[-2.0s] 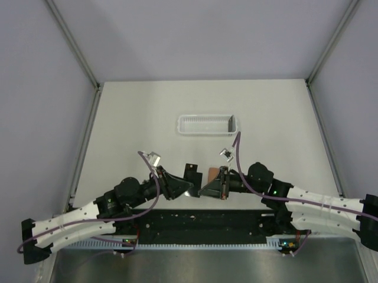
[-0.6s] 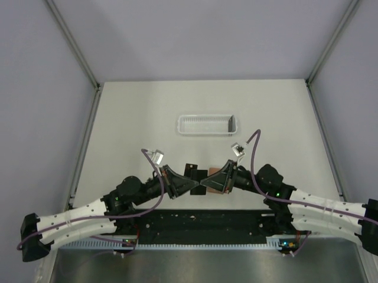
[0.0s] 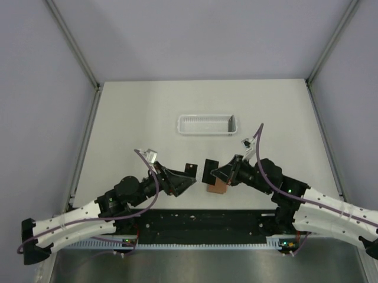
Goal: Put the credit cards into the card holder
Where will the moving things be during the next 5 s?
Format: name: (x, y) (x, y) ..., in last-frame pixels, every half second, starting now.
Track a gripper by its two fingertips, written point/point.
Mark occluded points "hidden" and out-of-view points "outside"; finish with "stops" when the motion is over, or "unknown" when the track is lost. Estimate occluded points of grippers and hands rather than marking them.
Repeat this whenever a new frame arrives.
black credit card: (210, 172) (221, 174) (222, 175) (229, 180) stops
robot's left gripper: (187, 174)/(196, 179) (182, 175)/(193, 178) (181, 178)/(192, 181) (181, 179)/(192, 181) (184, 181)/(192, 183) (201, 178)/(201, 178) (220, 183)/(220, 183) (229, 185)/(229, 185) (227, 185)/(227, 185) (218, 181)/(218, 181) (210, 173)/(210, 173)
robot's right gripper: (212, 171)/(212, 171) (224, 174)/(224, 174) (222, 174)/(222, 174) (231, 179)/(231, 179) stops

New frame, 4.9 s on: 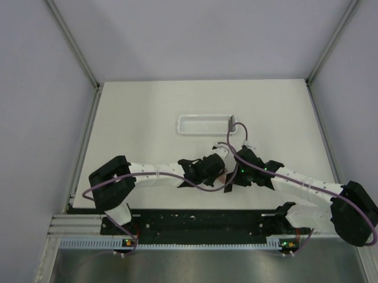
black credit card: (229, 183) (229, 183) (230, 184) (232, 185) (233, 185) (234, 185) (236, 184) (233, 183) (230, 182) (226, 181) (220, 178)
brown card holder with blue sleeves: (215, 174) (214, 173) (216, 174) (219, 174) (220, 177) (220, 177) (222, 178) (222, 178) (222, 177) stops
robot's left gripper: (212, 176)/(212, 176) (199, 156)/(199, 156) (204, 165)/(204, 165) (208, 175)/(208, 175) (209, 177)/(209, 177) (209, 178)/(209, 178) (211, 181)/(211, 181) stops
robot's right gripper: (231, 181)/(231, 181) (231, 181)/(231, 181) (233, 183)/(233, 183) (233, 183)/(233, 183) (234, 183)/(234, 183) (235, 183)/(235, 183) (237, 182)/(237, 182) (234, 182)/(234, 182) (230, 180)/(230, 180) (226, 178)/(226, 178) (217, 176)/(217, 176)

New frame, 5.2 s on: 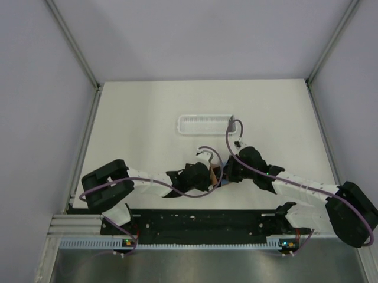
black credit card: (218, 177) (219, 179) (219, 180) (220, 180) (230, 179) (236, 178) (235, 179) (231, 179) (223, 177) (218, 178) (223, 176)
robot's left gripper: (211, 183)/(211, 183) (200, 180)/(200, 180) (212, 163)/(212, 163) (217, 169)/(217, 169) (217, 171)/(217, 171) (216, 172)/(216, 172) (216, 173)/(216, 173) (215, 173)/(215, 173) (213, 165)/(213, 165) (210, 162)/(210, 162) (210, 171)/(210, 171)
robot's right gripper: (217, 176)/(217, 176) (218, 176)/(218, 176) (220, 179)/(220, 179) (221, 178)/(221, 178) (231, 177)/(231, 177) (239, 176)/(239, 176) (238, 178)/(238, 178) (233, 177)/(233, 177) (224, 175)/(224, 175) (218, 177)/(218, 177) (217, 177)/(217, 177)

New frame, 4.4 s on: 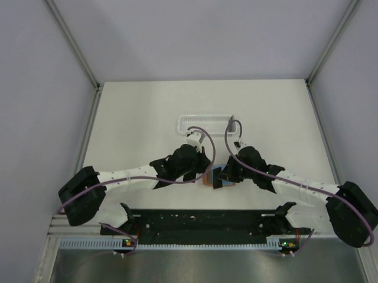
black credit card: (217, 178) (222, 176) (226, 175) (231, 178) (236, 182) (236, 183) (236, 183) (236, 182) (233, 180) (226, 179) (225, 183)
brown card holder with blue sleeves: (219, 175) (217, 175) (215, 175) (215, 175) (216, 175) (216, 175) (214, 175) (211, 177) stops
robot's left gripper: (210, 162)/(210, 162) (210, 169)/(210, 169) (211, 174)/(211, 174) (214, 171)/(214, 171) (224, 173)/(224, 173) (224, 175)/(224, 175) (219, 176)/(219, 176) (214, 177)/(214, 177) stops
robot's right gripper: (218, 176)/(218, 176) (217, 178)/(217, 178) (227, 173)/(227, 173) (237, 181)/(237, 181) (237, 180)/(237, 180) (237, 180)/(237, 180) (237, 180)/(237, 180) (237, 180)/(237, 180) (235, 174)/(235, 174) (225, 178)/(225, 178) (225, 182)/(225, 182)

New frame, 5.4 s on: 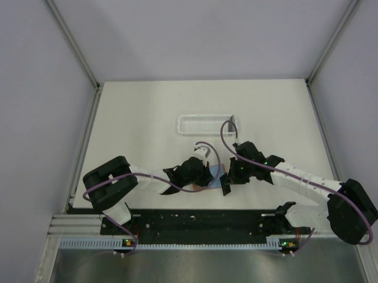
robot's left gripper: (212, 178)/(212, 178) (212, 178)/(212, 178) (211, 178)/(211, 178) (206, 179)/(206, 179) (207, 176)/(207, 176) (219, 170)/(219, 170) (220, 173)/(220, 173) (216, 174)/(216, 174) (206, 177)/(206, 177) (199, 181)/(199, 181) (200, 181)/(200, 181)

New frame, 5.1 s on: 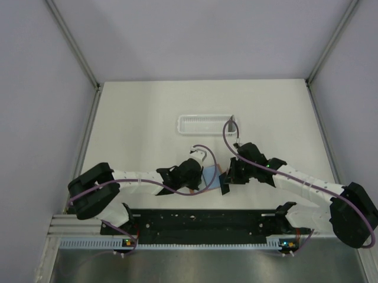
black credit card: (224, 183) (223, 185) (218, 183) (213, 181) (214, 182) (215, 182) (221, 181) stops
robot's left gripper: (200, 181)/(200, 181) (201, 181)/(201, 181) (201, 181)/(201, 181) (201, 181)/(201, 181) (200, 181)/(200, 181) (206, 174)/(206, 174) (213, 175)/(213, 175) (215, 177)/(215, 177) (214, 179)/(214, 179) (205, 182)/(205, 182) (204, 182)/(204, 182)
robot's right gripper: (225, 182)/(225, 182) (223, 183)/(223, 183) (218, 181)/(218, 181) (212, 180)/(212, 180) (213, 181)/(213, 181) (214, 180)/(214, 180) (222, 178)/(222, 178) (224, 181)/(224, 181) (223, 181)/(223, 181) (223, 181)/(223, 181) (223, 177)/(223, 177)

